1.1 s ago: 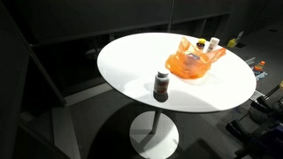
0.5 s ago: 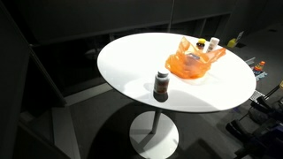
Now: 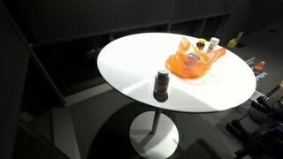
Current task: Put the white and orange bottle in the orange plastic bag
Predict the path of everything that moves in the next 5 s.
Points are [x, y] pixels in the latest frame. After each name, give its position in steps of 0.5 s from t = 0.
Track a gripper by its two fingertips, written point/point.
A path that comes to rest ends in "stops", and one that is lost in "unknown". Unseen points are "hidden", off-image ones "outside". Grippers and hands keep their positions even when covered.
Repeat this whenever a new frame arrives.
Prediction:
white and orange bottle: [162, 82] [162, 82] [162, 82] [162, 82] [161, 82] [161, 83] [163, 76] [167, 58] [186, 39] [203, 33] [216, 33]
gripper: outside [203, 22]/[189, 29] [177, 39]/[165, 48] [169, 54]/[158, 63] [172, 65]/[162, 75] [168, 70]/[159, 78] [165, 73]/[160, 78] [171, 50]/[165, 54] [194, 25]/[187, 28] [214, 23]/[208, 24] [225, 25]/[218, 26]

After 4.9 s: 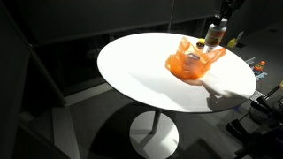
white and orange bottle: [215, 33] [218, 34] [218, 35] [213, 36] [204, 41] [195, 45] [188, 51] [182, 56] [181, 60] stops
gripper: [224, 24]/[217, 26] [227, 26]/[220, 27] [227, 26]/[220, 27] [220, 28]/[213, 29] [211, 34]/[204, 35] [201, 38]/[194, 39] [191, 43]/[184, 45] [185, 47]/[179, 48] [187, 45]/[177, 47] [197, 33]/[183, 36] [215, 22]/[200, 24]

